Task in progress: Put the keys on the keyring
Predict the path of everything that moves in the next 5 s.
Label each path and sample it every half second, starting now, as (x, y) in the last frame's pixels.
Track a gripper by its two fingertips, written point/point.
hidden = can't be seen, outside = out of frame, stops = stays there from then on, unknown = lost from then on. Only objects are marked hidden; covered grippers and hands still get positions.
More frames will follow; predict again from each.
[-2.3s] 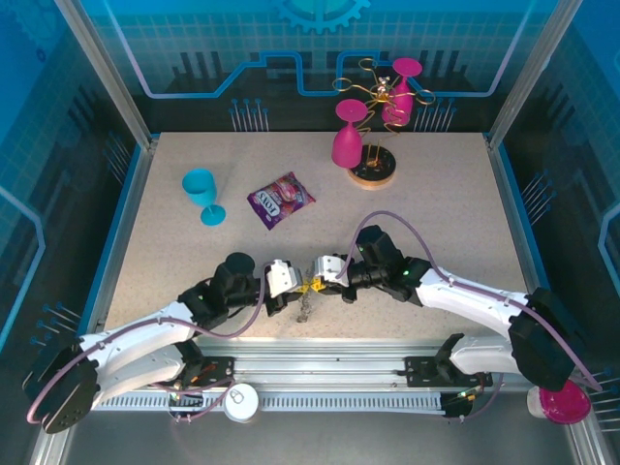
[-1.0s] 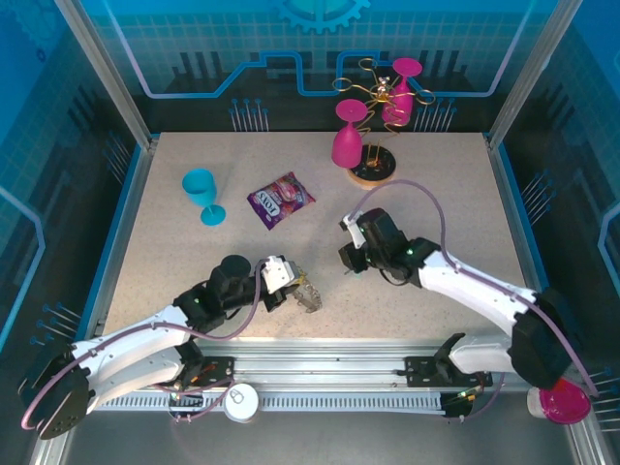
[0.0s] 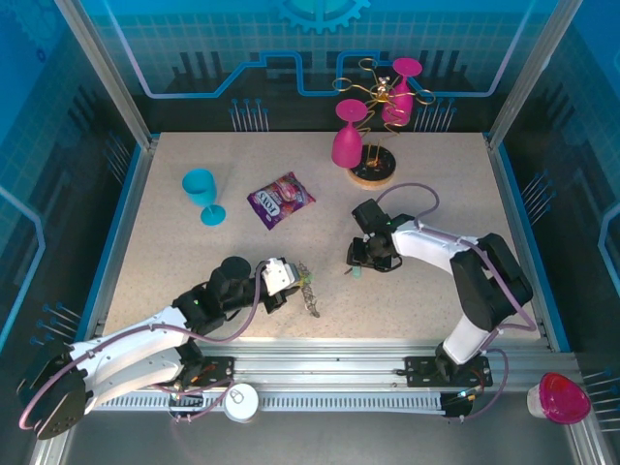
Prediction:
key with mint green tag: (354, 270) (353, 270) (353, 269) (355, 269) (354, 269) (353, 268) (350, 269) (343, 280) (349, 292) stops
robot's right gripper: (354, 262)/(368, 264) (355, 263)/(362, 265) (352, 257)/(356, 257) (353, 258)/(363, 259) (353, 256)/(362, 256) (355, 260)/(361, 260) (355, 253)/(355, 253) (350, 275)/(350, 275) (343, 283)/(344, 283) (333, 281)/(346, 271) (344, 286)/(355, 279)

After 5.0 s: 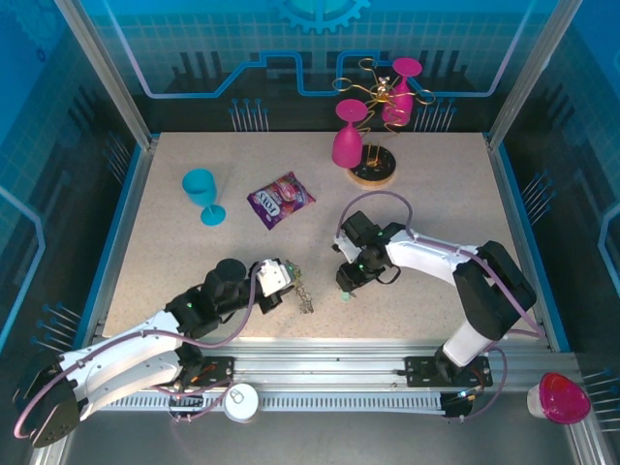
robot's right gripper: (344, 285)/(355, 279) (339, 283)/(347, 279) (339, 285)/(344, 283) (341, 285)/(342, 285) (341, 283)/(342, 283) (331, 280)/(337, 276) (335, 283)/(343, 278) (331, 283)/(338, 279) (329, 282)/(334, 279) stops

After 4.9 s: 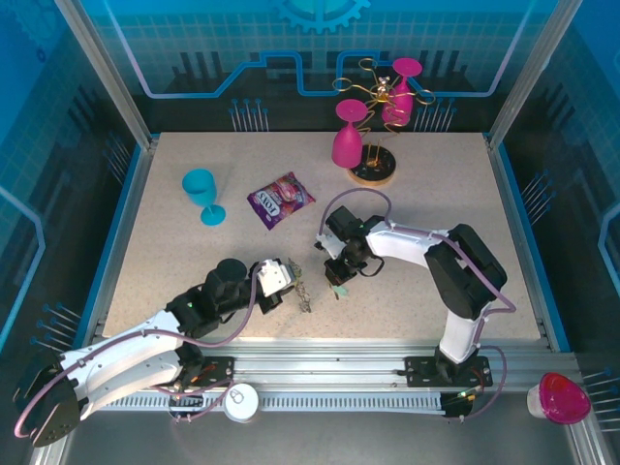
key with mint green tag: (338, 291) (329, 281) (316, 286) (308, 285) (304, 281) (303, 279) (304, 280) (304, 280) (305, 279) stops
robot's right gripper: (332, 281)/(333, 281) (330, 275)/(330, 275) (318, 281)/(318, 280) (307, 283)/(307, 283) (303, 276)/(303, 276) (303, 275)/(303, 275) (305, 276)/(305, 276) (304, 278)/(304, 277) (302, 277)/(303, 277) (303, 274)/(303, 274) (307, 269)/(308, 268)

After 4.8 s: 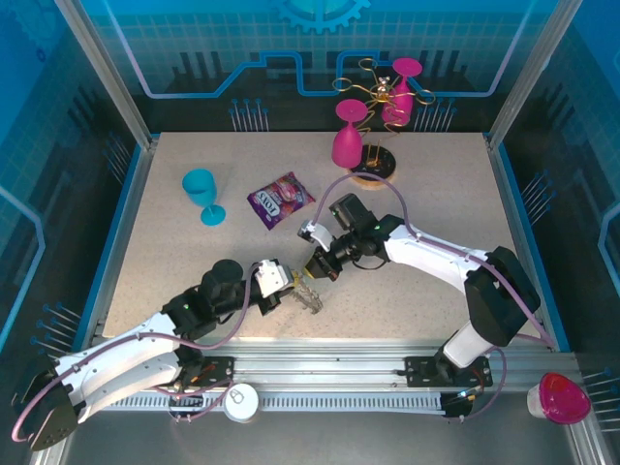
key with mint green tag: (308, 277) (313, 277) (306, 277) (307, 278) (308, 277) (309, 275) (311, 272) (315, 269) (334, 278) (345, 284) (348, 286)
robot's right gripper: (305, 272)/(305, 271) (312, 272)/(312, 271) (307, 273)/(307, 273) (307, 275)/(307, 275) (306, 274)/(306, 273) (309, 269)/(309, 269) (311, 268)/(311, 268) (313, 264)/(313, 264) (337, 267)/(337, 267) (338, 281)/(343, 279) (325, 274)/(332, 271)

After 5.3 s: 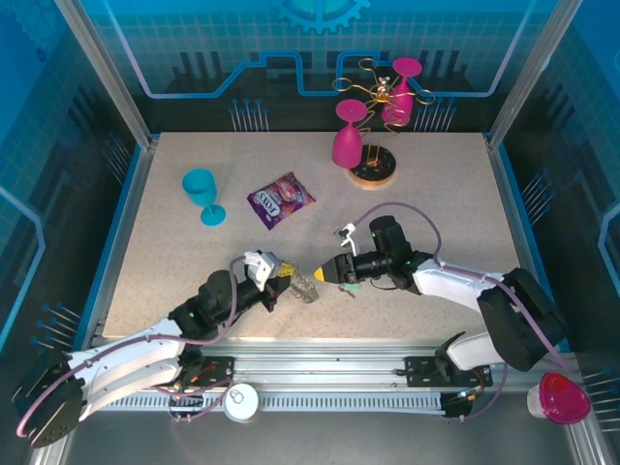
robot's right gripper: (317, 276)/(322, 276) (311, 278)/(316, 281) (303, 284)/(306, 287) (303, 284)/(304, 286) (304, 287)/(304, 287) (308, 288)/(308, 288) (308, 285)/(313, 284) (303, 278)/(307, 279) (302, 278)/(305, 279) (302, 282)/(304, 282) (304, 284)/(304, 284)

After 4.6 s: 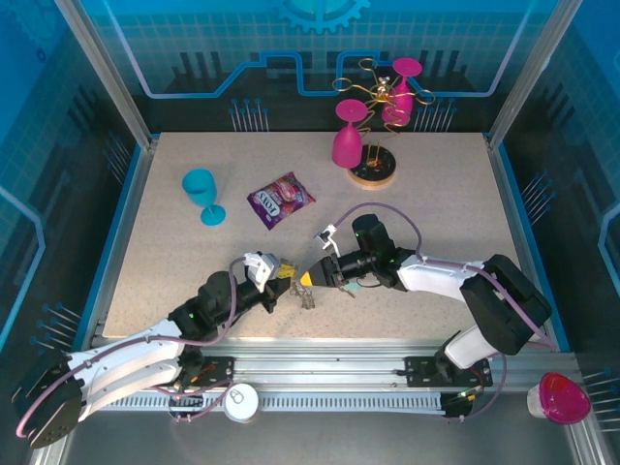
robot's left gripper: (294, 270)/(294, 270) (294, 270)/(294, 270) (293, 270)/(293, 270) (293, 270)/(293, 270) (293, 271)/(293, 271) (292, 272)/(292, 272) (293, 271)/(293, 271) (293, 271)/(293, 271) (293, 271)/(293, 271) (292, 269)/(292, 269) (286, 259)/(286, 259)
robot's right gripper: (303, 282)/(304, 283) (304, 285)/(304, 285) (310, 286)/(310, 286) (312, 278)/(316, 273) (322, 285)/(323, 271) (311, 285)/(310, 272) (307, 285)/(307, 273) (306, 284)/(305, 276) (312, 280)/(312, 268) (309, 264)/(317, 257) (299, 284)/(308, 284)

